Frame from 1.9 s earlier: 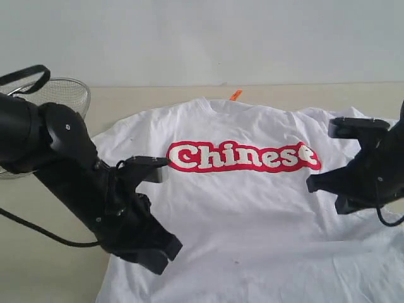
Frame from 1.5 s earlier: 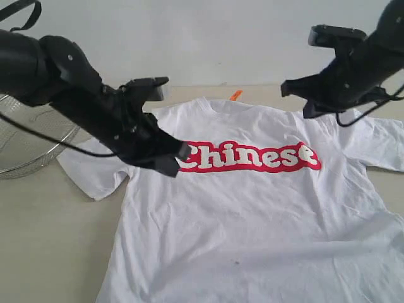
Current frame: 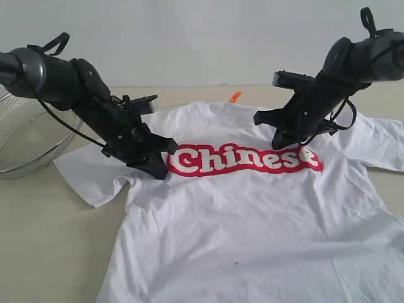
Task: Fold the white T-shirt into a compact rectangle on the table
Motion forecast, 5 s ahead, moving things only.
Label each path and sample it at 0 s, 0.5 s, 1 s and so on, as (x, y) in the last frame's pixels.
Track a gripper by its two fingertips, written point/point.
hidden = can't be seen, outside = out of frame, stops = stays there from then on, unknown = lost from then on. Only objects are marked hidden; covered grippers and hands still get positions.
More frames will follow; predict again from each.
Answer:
robot's left gripper: (162, 181)/(163, 181) (159, 170)/(160, 170) (169, 141)/(170, 141) (170, 144)/(172, 144) (170, 146)/(172, 146) (170, 147)/(172, 147) (169, 147)/(171, 147) (169, 146)/(171, 147) (168, 142)/(169, 142) (167, 140)/(168, 140) (167, 154)/(168, 154)
robot's right gripper: (275, 150)/(275, 150) (278, 124)/(278, 124) (272, 117)/(272, 117) (271, 135)/(271, 135) (268, 93)/(269, 93) (266, 124)/(266, 124) (268, 120)/(268, 120) (272, 111)/(272, 111) (285, 80)/(285, 80) (323, 110)/(323, 110) (315, 120)/(315, 120)

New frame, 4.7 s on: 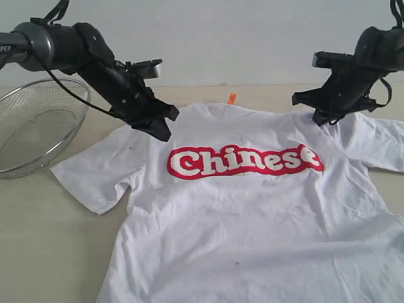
robot's left gripper: (167, 138)/(168, 138) (170, 151)/(171, 151) (169, 135)/(170, 135) (161, 132)/(163, 132) (153, 129)/(154, 129) (152, 106)/(153, 106) (125, 134)/(127, 133) (108, 197)/(110, 197) (87, 220)/(88, 220) (83, 212)/(84, 211) (82, 213)/(83, 213)
robot's right gripper: (316, 122)/(316, 122) (314, 118)/(314, 118) (312, 112)/(312, 112) (311, 106)/(311, 106) (320, 107)/(320, 107) (344, 67)/(344, 67) (383, 97)/(383, 98) (325, 160)/(325, 160) (323, 195)/(323, 195) (341, 168)/(346, 171) (350, 107)/(373, 128)

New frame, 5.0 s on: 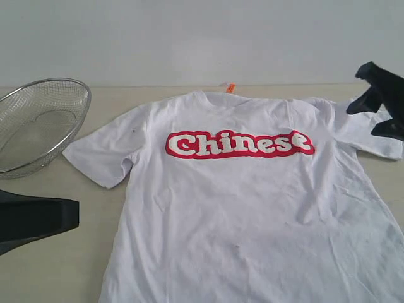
robot's left gripper: (82, 213)/(83, 213) (85, 203)/(86, 204) (91, 191)/(93, 191) (93, 193)/(94, 193) stops
robot's right gripper: (350, 107)/(373, 128) (386, 136)/outside (384, 146)/(403, 169) (384, 144)/(401, 168) (379, 152)/(396, 176) (384, 147)/(400, 170) (382, 144)/(396, 168) (380, 146)/(390, 161) (378, 154)/(382, 161) (384, 152)/(384, 153) (379, 121)/(379, 121)

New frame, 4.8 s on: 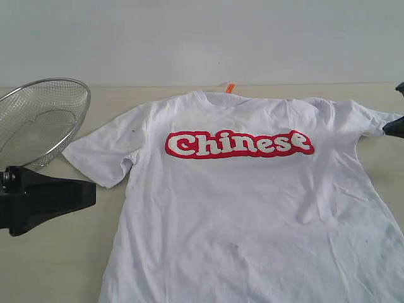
robot's right gripper: (385, 129)/(385, 129) (342, 116)/(342, 116) (306, 119)/(307, 120) (303, 118)/(321, 123) (319, 129)/(344, 118) (321, 138)/(346, 127) (317, 135)/(330, 128) (321, 127)/(321, 127) (323, 123)/(323, 123) (322, 118)/(322, 118) (314, 132)/(314, 132)

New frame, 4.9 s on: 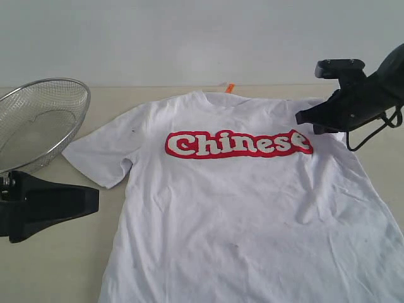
robot's left gripper: (99, 199)/(100, 200) (100, 202)/(102, 202) (101, 204)/(103, 205) (101, 204)/(103, 205) (102, 207)/(103, 208) (102, 208)/(103, 209) (101, 210)/(103, 211) stops
robot's right gripper: (316, 130)/(316, 130) (308, 132)/(308, 132) (284, 121)/(285, 120) (275, 141)/(297, 136) (279, 103)/(310, 107) (310, 101)/(341, 115) (309, 117)/(331, 129) (320, 94)/(320, 94) (310, 96)/(310, 96) (295, 95)/(296, 95) (308, 92)/(309, 92)

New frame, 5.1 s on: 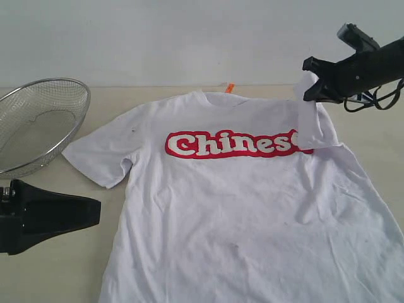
robot's right gripper: (306, 96)/(306, 96) (299, 103)/(299, 103) (294, 98)/(312, 110) (302, 96)/(305, 97) (286, 86)/(303, 94) (287, 107)/(300, 110) (292, 123)/(312, 126) (299, 132)/(315, 133) (309, 133)/(309, 133) (306, 118)/(306, 118) (296, 113)/(318, 115)

